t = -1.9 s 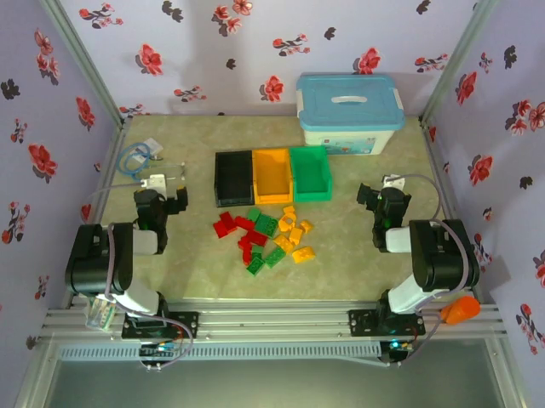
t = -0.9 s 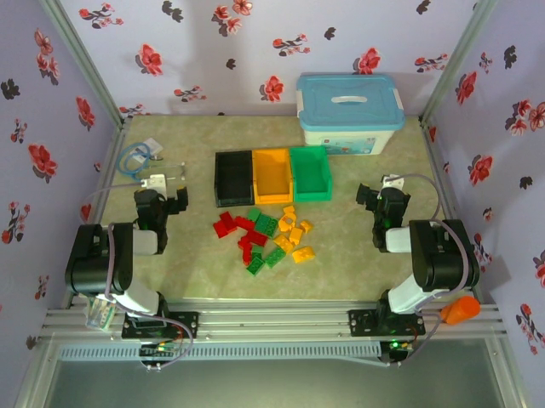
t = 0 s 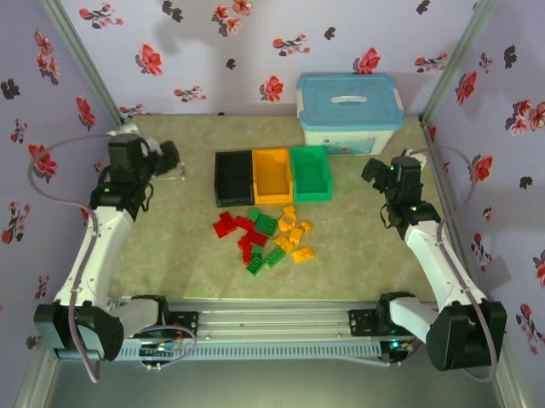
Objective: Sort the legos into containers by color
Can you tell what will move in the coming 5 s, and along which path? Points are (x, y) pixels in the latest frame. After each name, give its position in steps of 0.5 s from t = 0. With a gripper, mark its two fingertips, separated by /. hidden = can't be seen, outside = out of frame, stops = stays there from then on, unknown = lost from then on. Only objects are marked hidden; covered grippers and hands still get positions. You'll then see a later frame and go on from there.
short red lego brick: (220, 229) (220, 229) hidden (220, 229) (219, 230) (216, 230) hidden hidden hidden hidden (223, 178)
robot's left gripper: (135, 159)/(167, 147) (195, 220)/(221, 218) (206, 234)/(227, 231) (204, 227)/(221, 223) (210, 227)/(225, 224) (208, 230)/(221, 227) (208, 232)/(216, 230) (208, 208)/(217, 206) (220, 185)/(229, 184) (220, 174)/(228, 172) (211, 174)/(235, 169)
robot's right gripper: (376, 165)/(404, 180) (337, 183)/(365, 195) (305, 207)/(330, 211) (301, 220)/(321, 225) (303, 222)/(324, 228) (305, 223)/(326, 228) (307, 223)/(335, 233) (315, 226)/(342, 235) (311, 228)/(337, 236) stops

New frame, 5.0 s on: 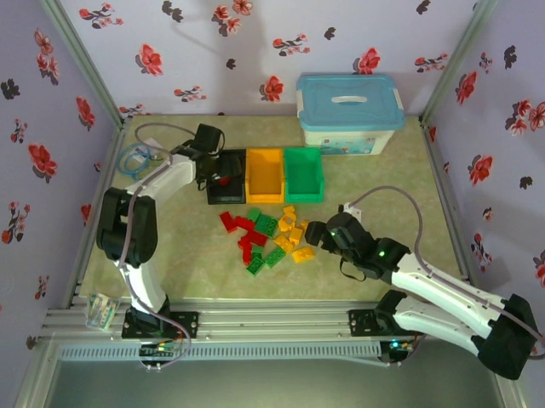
long red lego brick: (228, 222) (228, 222) (228, 222) hidden hidden hidden hidden (222, 182) (225, 185) (228, 188) (229, 190)
robot's left gripper: (211, 175)/(235, 169) (211, 207)/(231, 203) (218, 225)/(235, 222) (222, 229)/(238, 225) (226, 224)/(239, 221) (226, 223)/(234, 222) (217, 196)/(226, 194) (215, 178)/(226, 176) (210, 178)/(234, 175) (219, 217)/(239, 217) (239, 251)/(256, 255)
robot's right gripper: (312, 229)/(338, 236) (311, 232)/(337, 237) (306, 232)/(332, 237) (307, 233)/(333, 239) (312, 236)/(336, 242) (313, 237)/(337, 243) (311, 239)/(335, 244) (310, 241)/(335, 246) (308, 244)/(333, 249) (303, 243)/(327, 247) (297, 243)/(320, 246)

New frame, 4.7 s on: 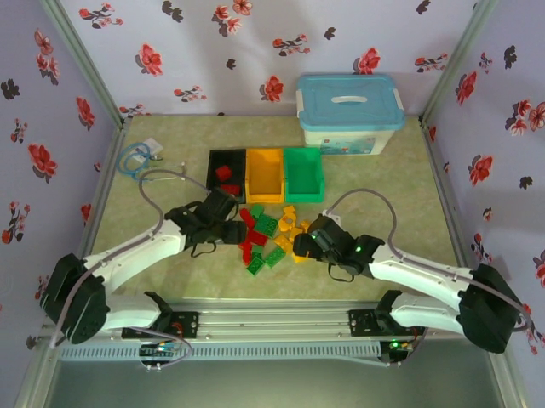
green lego brick: (255, 265) hidden hidden hidden hidden hidden hidden hidden (263, 184) hidden hidden
robot's left gripper: (224, 232)/(241, 233) (241, 264)/(256, 267) (246, 269)/(262, 273) (253, 266)/(262, 269) (257, 247)/(267, 250) (258, 190)/(267, 190) (258, 174)/(279, 175) (251, 189)/(268, 190) (250, 208)/(264, 209) (254, 207)/(266, 209) (253, 207)/(269, 211)

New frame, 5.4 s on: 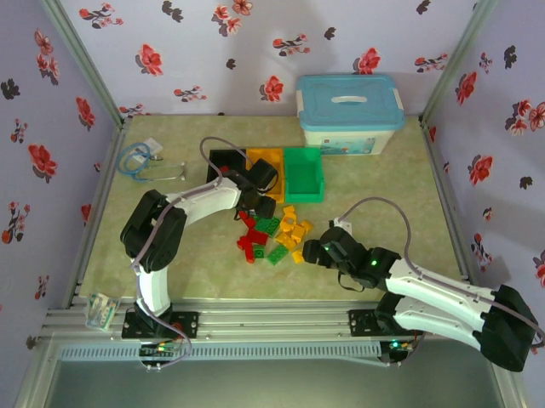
robot's left gripper: (251, 207)/(267, 211) (249, 205)/(265, 209) (253, 208)/(266, 212) (255, 210)/(266, 213) (256, 210)/(264, 212) (259, 179)/(267, 181) (259, 176)/(267, 177) (248, 168)/(271, 172) (238, 168)/(260, 171) (237, 178)/(256, 180) (229, 187)/(246, 188)

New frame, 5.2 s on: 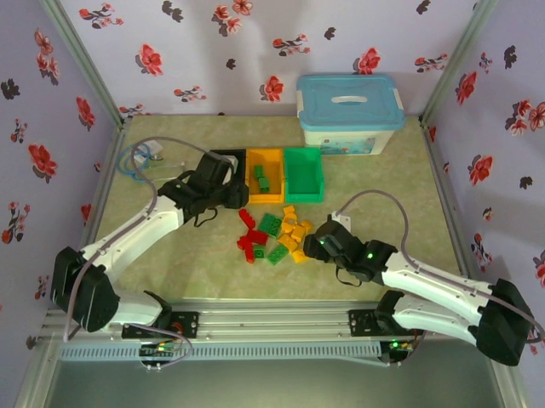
yellow lego brick: (297, 234) (297, 234) hidden hidden hidden hidden hidden hidden (306, 184) hidden (306, 184)
robot's left gripper: (227, 192)/(244, 193) (220, 206)/(237, 207) (215, 222)/(232, 221) (208, 235)/(225, 234) (206, 238)/(223, 237) (204, 242)/(220, 240) (203, 242)/(220, 241) (200, 244)/(217, 241) (202, 247)/(218, 245) (207, 246)/(223, 244) (208, 246)/(224, 244)
robot's right gripper: (310, 242)/(331, 245) (308, 242)/(327, 245) (301, 240)/(321, 242) (291, 235)/(310, 236) (290, 232)/(307, 233) (296, 233)/(308, 234) (296, 217)/(305, 218) (303, 181)/(311, 182) (296, 180)/(318, 181) (302, 220)/(322, 221) (302, 227)/(316, 228)

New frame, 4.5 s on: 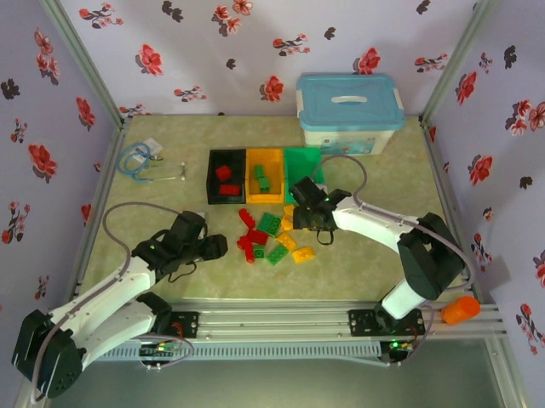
small yellow lego brick: (308, 224) hidden hidden hidden hidden hidden (311, 183) stops
robot's left gripper: (207, 246)/(224, 244) (208, 246)/(224, 244) (208, 247)/(224, 244) (207, 246)/(222, 243) (208, 248)/(224, 246) (218, 250)/(236, 248) (231, 245)/(246, 244) (239, 236)/(251, 235) (229, 240)/(240, 240) (226, 242)/(233, 242) (215, 195)/(221, 194)
robot's right gripper: (302, 221)/(322, 221) (302, 227)/(316, 228) (302, 207)/(309, 207) (306, 178)/(315, 179) (301, 174)/(322, 176) (307, 205)/(326, 207) (313, 218)/(332, 221) (314, 219)/(332, 222) (315, 220)/(333, 223) (314, 220)/(331, 224) (309, 224)/(326, 227)

